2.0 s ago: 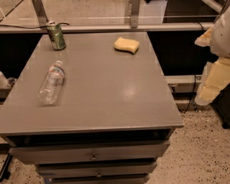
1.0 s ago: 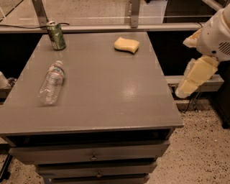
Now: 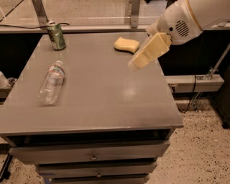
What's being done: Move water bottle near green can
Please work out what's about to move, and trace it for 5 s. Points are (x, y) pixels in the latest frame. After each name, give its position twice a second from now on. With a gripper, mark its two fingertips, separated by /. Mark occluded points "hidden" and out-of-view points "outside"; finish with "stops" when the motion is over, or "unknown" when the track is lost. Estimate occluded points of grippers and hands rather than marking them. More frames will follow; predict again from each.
robot gripper with yellow fingers: (132, 68)/(147, 30) (126, 69)/(144, 32) (109, 71)/(136, 39) (83, 71)/(117, 45) (58, 72)/(94, 49) (37, 73)/(75, 53) (24, 77)/(65, 59) (26, 82)/(65, 65) (28, 82)/(64, 70) (35, 82)/(59, 75) (42, 82)/(57, 77)

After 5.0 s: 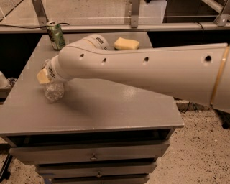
clear plastic water bottle: (52, 81) (62, 78) (88, 69) (89, 69) (87, 67) (90, 62) (91, 55) (84, 50) (75, 50) (69, 54) (68, 56)
robot gripper with yellow fingers: (42, 82)/(57, 77) (53, 81)/(67, 75) (80, 71)/(93, 64) (80, 71)/(94, 64) (78, 69)/(91, 61) (83, 64)/(94, 57) (84, 59)/(94, 50) (77, 54)/(86, 45) (70, 54)/(78, 45) (64, 58)/(72, 48) (63, 60)/(70, 50)

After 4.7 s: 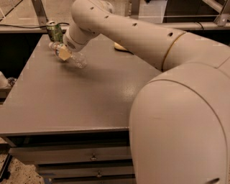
clear plastic water bottle: (68, 55) (67, 57) (67, 58) (66, 58) (65, 59) (64, 60) (64, 60) (65, 59) (66, 57) stops
robot gripper with yellow fingers: (63, 59)/(71, 50) (62, 61)/(70, 51) (59, 63)/(71, 49) (56, 66)/(74, 45) (54, 68)/(75, 42) (55, 66)/(76, 40) (57, 62)/(79, 38) (59, 59)/(83, 37) (63, 56)/(87, 36) (68, 53)/(94, 33) (74, 49)/(100, 30)

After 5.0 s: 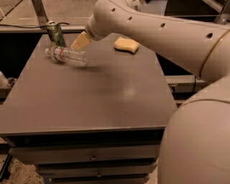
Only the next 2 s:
robot gripper with yellow fingers: (74, 49)/(100, 30) (78, 52)/(107, 33) (83, 54)/(113, 36) (94, 55)/(126, 37) (102, 55)/(134, 36)

